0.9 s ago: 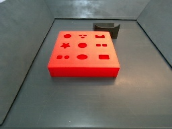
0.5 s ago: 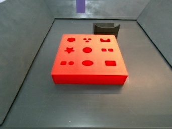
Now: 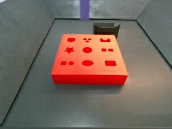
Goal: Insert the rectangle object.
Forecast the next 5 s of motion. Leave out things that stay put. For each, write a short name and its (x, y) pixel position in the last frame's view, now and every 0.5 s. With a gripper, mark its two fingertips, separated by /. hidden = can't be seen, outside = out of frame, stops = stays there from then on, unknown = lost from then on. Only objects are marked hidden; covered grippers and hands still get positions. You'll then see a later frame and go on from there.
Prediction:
purple rectangular peg: (85, 3) (94, 10) (102, 15) (110, 18) (118, 22) (115, 31) (119, 37) (122, 44) (116, 47) (114, 48) (114, 49)
gripper: outside outside (111, 5)/(96, 3) (119, 10)/(105, 7) (126, 14)/(113, 11) (119, 30)/(112, 24) (123, 36)/(119, 29) (125, 45)/(123, 37) (116, 48)/(116, 40) (115, 49)/(114, 42) (115, 50)/(113, 43)

